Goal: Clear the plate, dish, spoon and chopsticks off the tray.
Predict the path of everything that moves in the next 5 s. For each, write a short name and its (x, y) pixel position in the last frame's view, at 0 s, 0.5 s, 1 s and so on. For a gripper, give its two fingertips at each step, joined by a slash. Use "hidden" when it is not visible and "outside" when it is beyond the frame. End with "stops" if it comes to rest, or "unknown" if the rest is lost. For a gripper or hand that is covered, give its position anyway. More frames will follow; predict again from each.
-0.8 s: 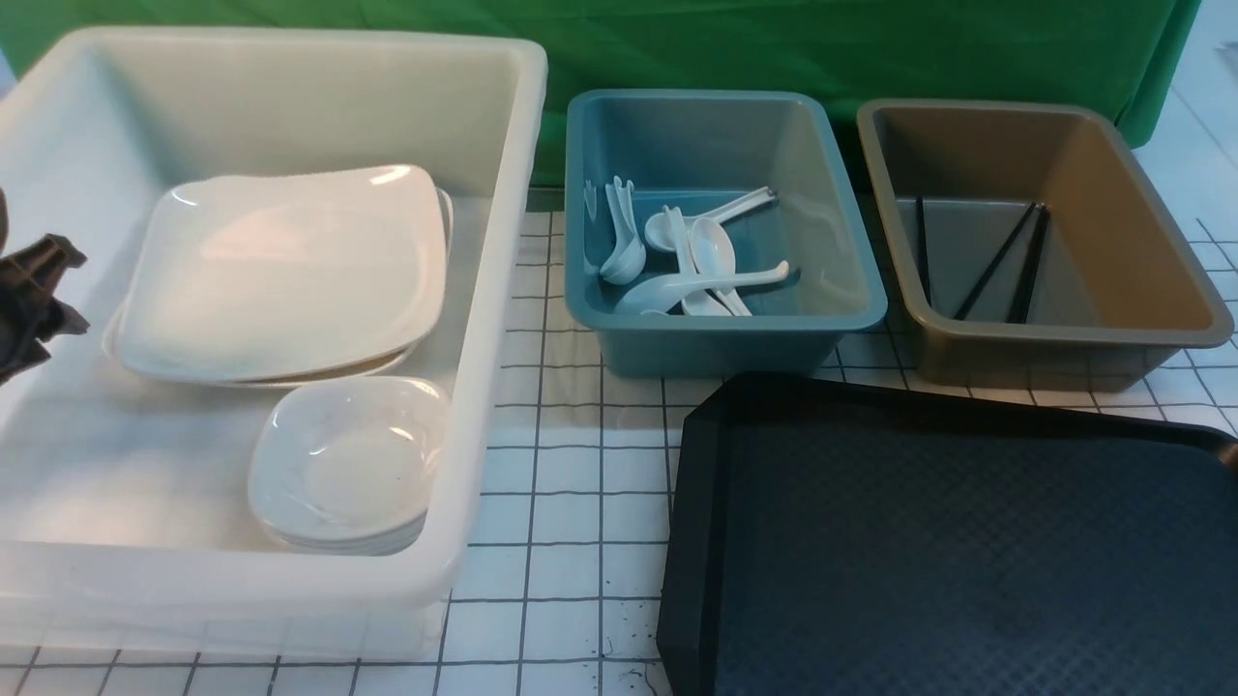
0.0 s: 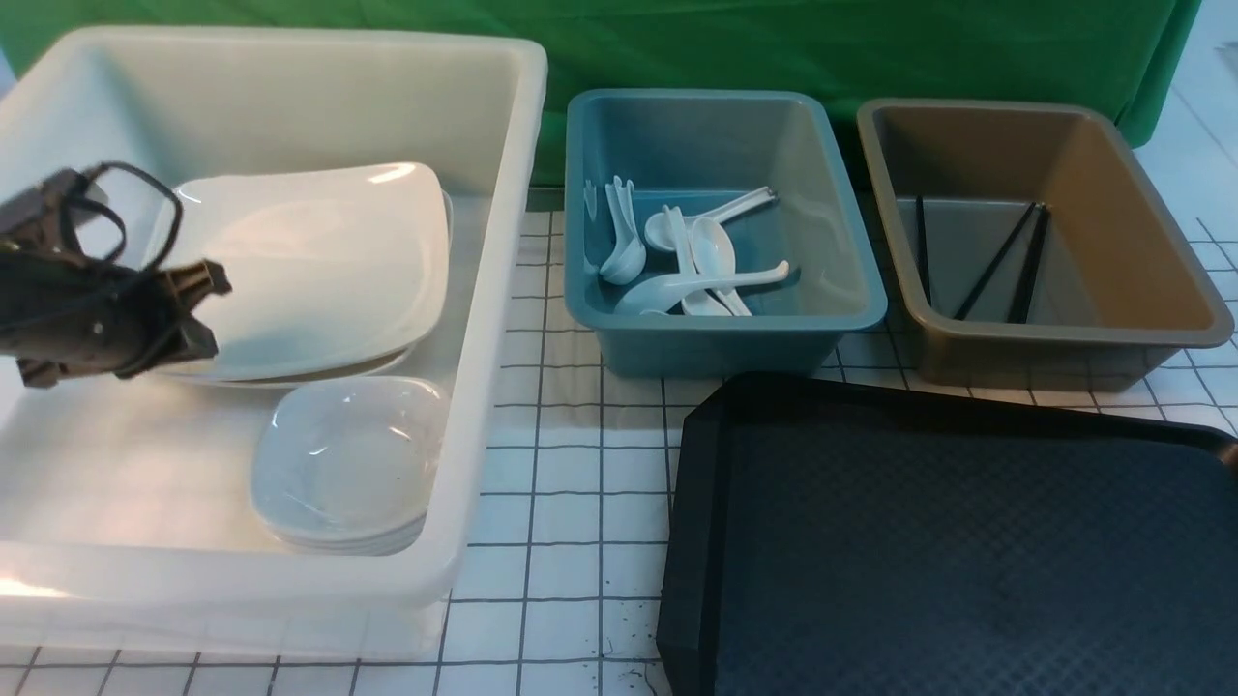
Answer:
robot's left gripper: (208, 333)/(208, 333) (145, 318)/(145, 318) outside (54, 194)/(55, 194) (80, 178)/(80, 177) (105, 222)/(106, 222) (109, 217)/(109, 217) (85, 197)/(86, 197) (55, 219)/(56, 219) (23, 253)/(24, 253) (15, 260)/(16, 260)

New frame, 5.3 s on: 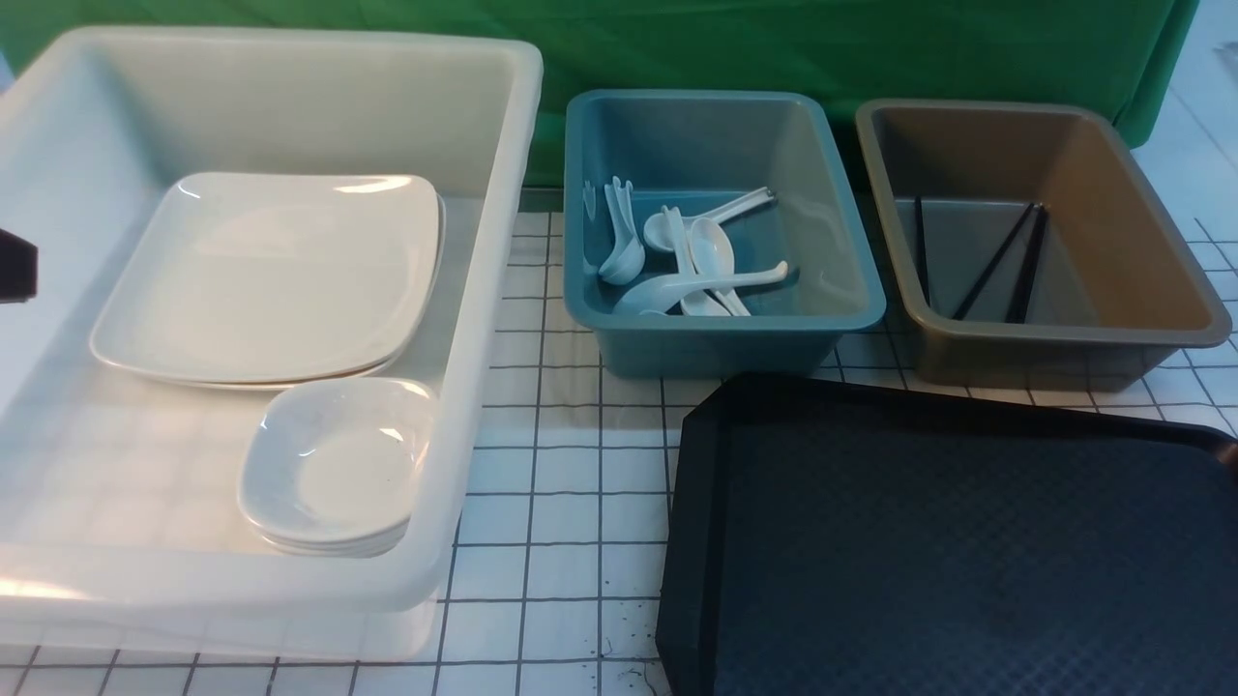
robot's left gripper: (10, 259)/(11, 259) (80, 261)/(81, 261) (284, 572)/(284, 572) (121, 510)/(122, 510) outside outside (12, 606)/(14, 606) outside stops

